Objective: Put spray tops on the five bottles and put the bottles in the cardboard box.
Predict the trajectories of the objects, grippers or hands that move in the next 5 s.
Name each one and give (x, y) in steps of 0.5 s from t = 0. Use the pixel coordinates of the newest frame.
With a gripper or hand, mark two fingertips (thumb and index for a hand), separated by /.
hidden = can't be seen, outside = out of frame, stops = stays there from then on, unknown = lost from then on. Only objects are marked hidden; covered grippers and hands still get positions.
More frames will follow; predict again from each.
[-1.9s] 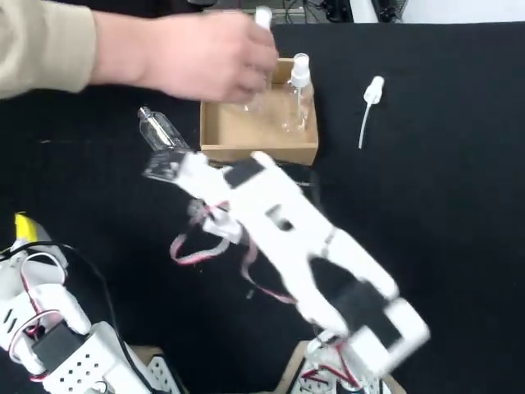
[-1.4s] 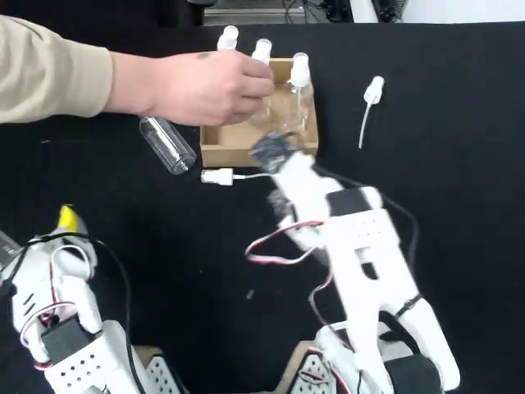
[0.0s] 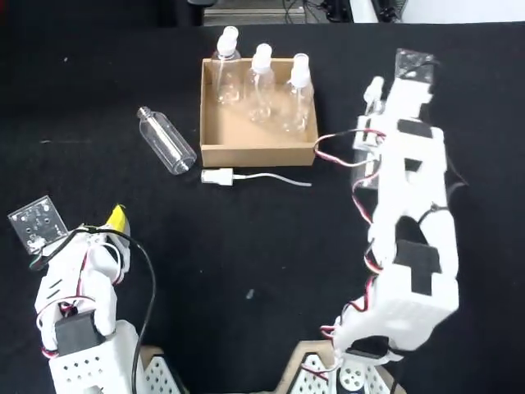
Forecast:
clear plastic bottle: (368, 153) (334, 167) (334, 183) (331, 191) (300, 223) (262, 241) (319, 209) (329, 211) (329, 213) stops
white spray top with tube: (240, 177) (240, 177) (240, 177) (240, 177) (232, 190) (220, 203) (220, 201) (220, 201) (220, 201) (214, 205) (200, 218)
left gripper: (114, 210)/(120, 205) (124, 209)/(130, 205) (124, 209)/(130, 205) (124, 209)/(130, 205) (124, 209)/(130, 205) (124, 209)/(130, 205) (157, 207)/(166, 204) (192, 186)/(207, 181) (203, 182)/(235, 175) (203, 180)/(230, 175) (199, 192)/(205, 191)
right gripper: (355, 134)/(386, 137) (320, 154)/(350, 154) (319, 170)/(350, 170) (317, 177)/(348, 177) (281, 212)/(313, 202) (237, 230)/(266, 213) (297, 202)/(331, 195) (309, 205)/(345, 200) (308, 208)/(345, 204) stops

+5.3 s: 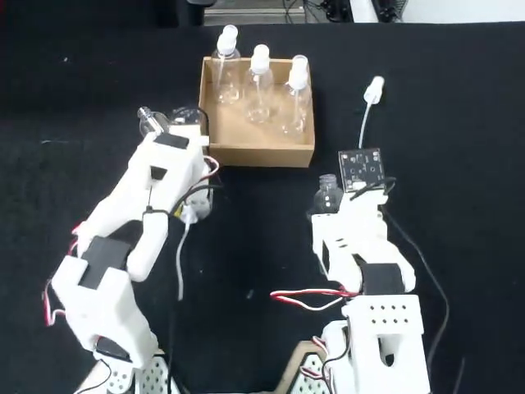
clear plastic bottle: (328, 216) (310, 208) (291, 200) (271, 181) (263, 165) (262, 164) (298, 159) (342, 153) (386, 146) (419, 153) (449, 161)
white spray top with tube: (185, 231) (172, 212) (158, 193) (147, 152) (195, 51) (231, 41) (285, 60) (345, 80) (405, 100) (444, 113) (477, 127)
left gripper: (193, 213)/(178, 215) (180, 189)/(176, 188) (166, 165)/(175, 162) (152, 119)/(169, 113) (187, 18)/(222, 19) (221, 12)/(257, 18) (208, 44)/(247, 50) (185, 78)/(227, 84) (162, 113)/(207, 119) (166, 144)/(206, 147) (168, 169)/(206, 169)
right gripper: (308, 212)/(344, 207) (287, 202)/(325, 194) (267, 191)/(306, 181) (244, 173)/(288, 160) (237, 158)/(281, 144) (236, 155)/(280, 143) (271, 146)/(318, 142) (316, 136)/(365, 140) (361, 125)/(413, 139) (402, 132)/(448, 150) (437, 139)/(479, 161)

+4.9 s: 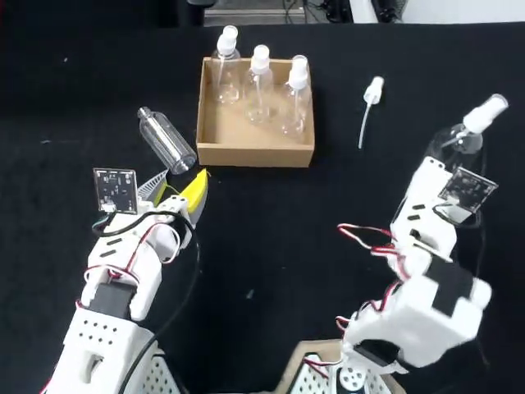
clear plastic bottle: (446, 159) (445, 172) (442, 178) (445, 178) (446, 178) (448, 177) (450, 175) (422, 155) (326, 120) (255, 105) (243, 107)
white spray top with tube: (475, 124) (470, 141) (465, 148) (468, 149) (470, 150) (472, 151) (473, 150) (442, 126) (337, 83) (259, 66) (245, 70)
left gripper: (168, 169)/(206, 169) (168, 169)/(206, 169) (168, 169)/(206, 169) (168, 169)/(206, 169) (168, 169)/(206, 169) (168, 169)/(206, 169) (168, 169)/(206, 169) (168, 169)/(206, 169) (145, 168)/(182, 163) (114, 164)/(149, 153) (104, 163)/(138, 149)
right gripper: (434, 138)/(477, 159) (433, 149)/(475, 169) (431, 156)/(473, 174) (434, 154)/(478, 172) (437, 150)/(483, 168) (441, 146)/(488, 165) (442, 146)/(488, 164) (407, 130)/(455, 143) (305, 94)/(352, 93) (233, 81)/(272, 71) (221, 84)/(257, 73)

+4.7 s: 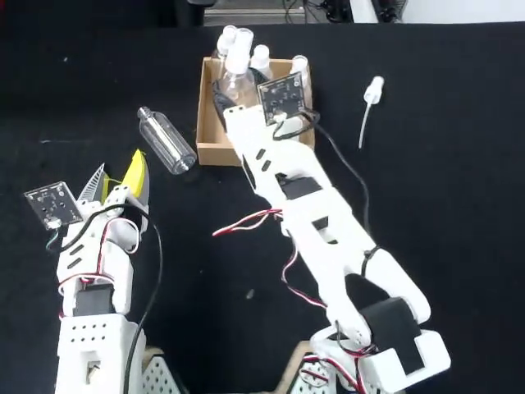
clear plastic bottle: (238, 103) (247, 111) (256, 118) (265, 126) (266, 133) (267, 135) (266, 139) stops
white spray top with tube: (239, 63) (249, 74) (260, 85) (271, 95) (272, 103) (272, 108) (271, 113) stops
right gripper: (215, 81)/(251, 69) (225, 86)/(261, 76) (234, 91)/(272, 83) (244, 96)/(282, 89) (244, 103)/(284, 98) (245, 105)/(285, 102) (245, 111)/(284, 106) (245, 115)/(282, 110) stops

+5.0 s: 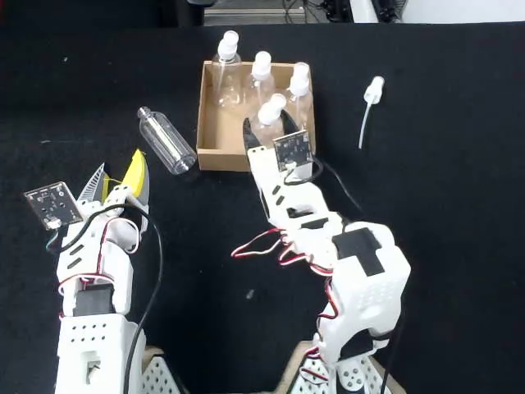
clear plastic bottle: (167, 141) (167, 141) (167, 141) (167, 141) (167, 141) (167, 141) (167, 141) (164, 144) (151, 155) (138, 164) (127, 173)
white spray top with tube: (271, 115) (273, 106) stops
left gripper: (104, 163)/(138, 149) (104, 163)/(138, 149) (104, 163)/(138, 149) (104, 163)/(138, 149) (98, 164)/(132, 149) (99, 145)/(130, 128) (116, 132)/(144, 112) (133, 133)/(162, 112) (132, 135)/(163, 125) (128, 143)/(160, 140) (125, 151)/(157, 155)
right gripper: (246, 117)/(282, 109) (249, 119)/(290, 107) (252, 118)/(295, 105) (256, 117)/(300, 103) (279, 114)/(326, 102) (312, 127)/(361, 121) (324, 142)/(373, 139) (324, 148)/(372, 145) (329, 147)/(378, 146) (364, 132)/(410, 133) (377, 104)/(419, 108)

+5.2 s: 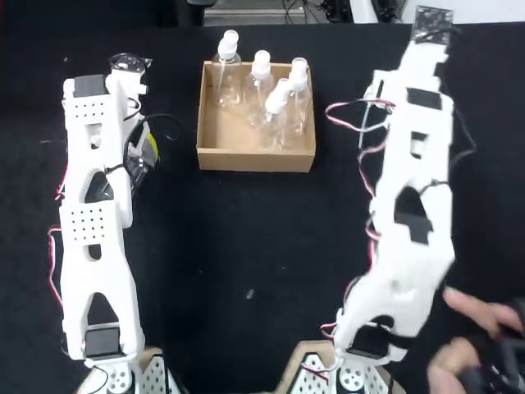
white spray top with tube: (370, 103) hidden hidden hidden hidden (450, 172) (458, 186) hidden hidden hidden hidden
right gripper: (372, 91)/(411, 97) (362, 91)/(399, 95) (361, 92)/(392, 97) (372, 98)/(393, 102) (385, 119)/(400, 123) (432, 149)/(447, 156) (452, 166)/(466, 174) (442, 203)/(456, 212) (440, 206)/(454, 215) (426, 210)/(441, 219) (431, 191)/(446, 200)
hand on the right: (435, 369)/(437, 358) (418, 350)/(417, 342) (419, 347)/(416, 338) (447, 368)/(442, 351) outside outside outside outside outside outside outside

